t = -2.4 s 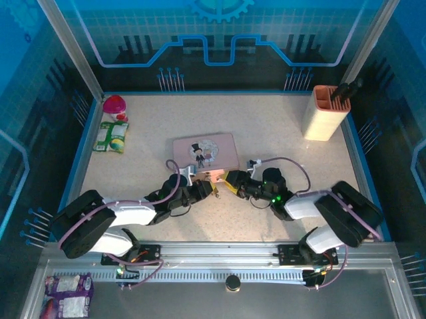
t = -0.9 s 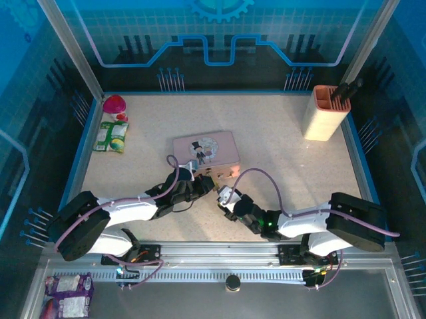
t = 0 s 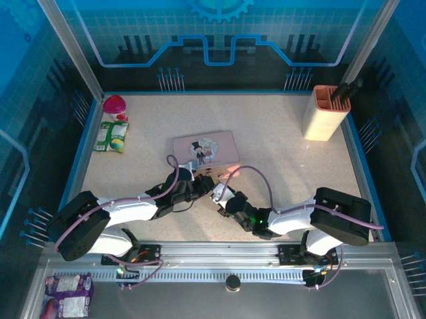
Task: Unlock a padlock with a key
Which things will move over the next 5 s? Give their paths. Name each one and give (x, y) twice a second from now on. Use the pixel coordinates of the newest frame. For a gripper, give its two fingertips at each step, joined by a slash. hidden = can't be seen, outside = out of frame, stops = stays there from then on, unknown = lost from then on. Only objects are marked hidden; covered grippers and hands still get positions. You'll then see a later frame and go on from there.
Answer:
robot's left gripper: (214, 180)/(214, 180) (213, 180)/(214, 179) (213, 181)/(214, 180) (208, 182)/(215, 179) (194, 180)/(204, 176) (187, 174)/(199, 170) (164, 166)/(177, 161) (170, 168)/(182, 163) (175, 171)/(186, 166) (178, 172)/(188, 167) (188, 175)/(199, 170)
robot's right gripper: (220, 190)/(224, 186) (220, 189)/(223, 187) (219, 191)/(220, 190) (219, 195)/(220, 195) (221, 197)/(222, 197) (223, 195)/(228, 194) (223, 184)/(229, 184) (218, 183)/(223, 182) (214, 183)/(219, 182) (215, 182)/(216, 182) (224, 179)/(224, 179)

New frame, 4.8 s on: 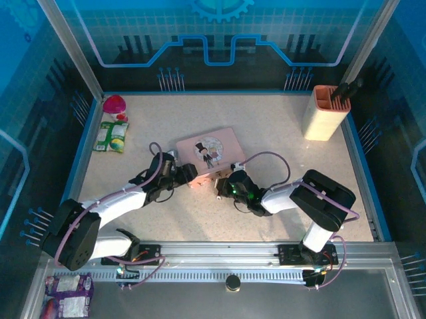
brass padlock: (219, 185) (224, 181) (226, 179) (228, 176) (232, 171) (242, 165) (256, 168) (264, 181) (272, 195) (272, 199) (270, 199)
small metal key: (218, 197) (221, 192) (222, 189) (222, 186) (226, 180) (235, 174) (252, 177) (262, 191) (272, 205) (273, 209) (268, 208)
robot's left gripper: (183, 174)/(194, 170) (191, 175)/(203, 171) (193, 175)/(204, 170) (194, 174)/(204, 170) (194, 175)/(205, 170) (193, 174)/(205, 170) (180, 174)/(195, 171) (167, 178)/(184, 177) (165, 179)/(182, 179) (160, 177)/(178, 176) (152, 175)/(171, 173)
robot's right gripper: (221, 181)/(221, 181) (228, 176)/(228, 176) (230, 173)/(231, 174) (232, 172)/(232, 173) (239, 165)/(239, 166) (249, 159)/(249, 160) (261, 162)/(262, 162) (271, 183)/(272, 183) (275, 191)/(276, 191) (274, 194)/(278, 195) (272, 184)/(289, 187)

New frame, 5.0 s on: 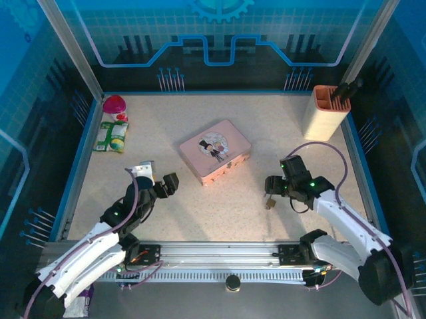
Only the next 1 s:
robot's left gripper: (151, 175)/(171, 173) (127, 162)/(153, 157) (132, 159)/(156, 159)
robot's right gripper: (272, 184)/(289, 186) (283, 164)/(309, 165) (277, 160)/(301, 158)

